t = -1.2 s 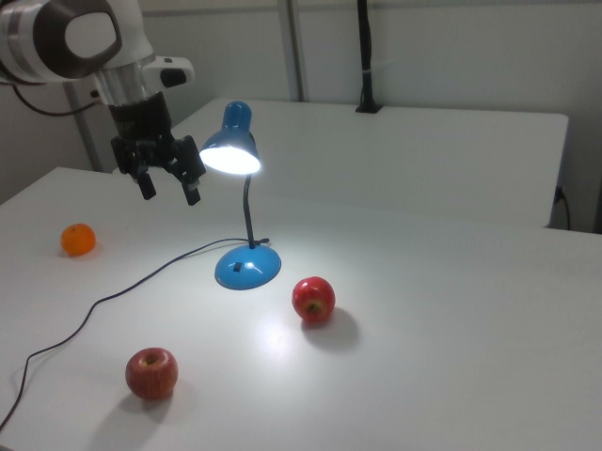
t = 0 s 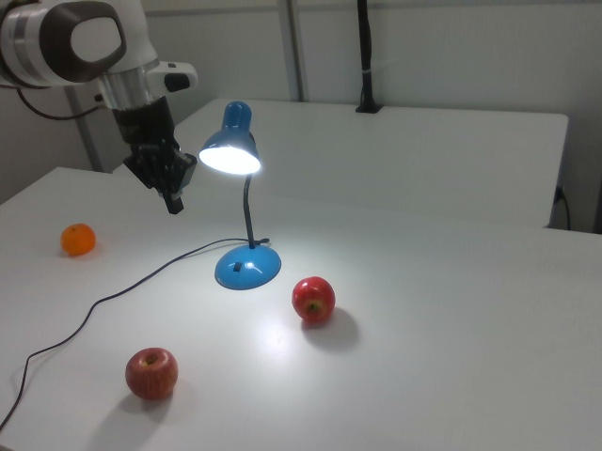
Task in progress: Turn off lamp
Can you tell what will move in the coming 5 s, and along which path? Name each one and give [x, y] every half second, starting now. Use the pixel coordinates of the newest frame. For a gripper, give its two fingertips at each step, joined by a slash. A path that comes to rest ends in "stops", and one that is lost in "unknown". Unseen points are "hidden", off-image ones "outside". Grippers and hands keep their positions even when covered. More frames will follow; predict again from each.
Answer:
gripper: [179, 211]/[177, 211] [181, 220]/[180, 220] [199, 241]/[198, 241] [219, 263]/[219, 263] [231, 268]/[231, 268] [238, 266]/[237, 266] [239, 269]/[239, 269] [233, 290]/[232, 290] [208, 281]/[208, 281] [181, 233]/[181, 233] [176, 206]/[167, 205]

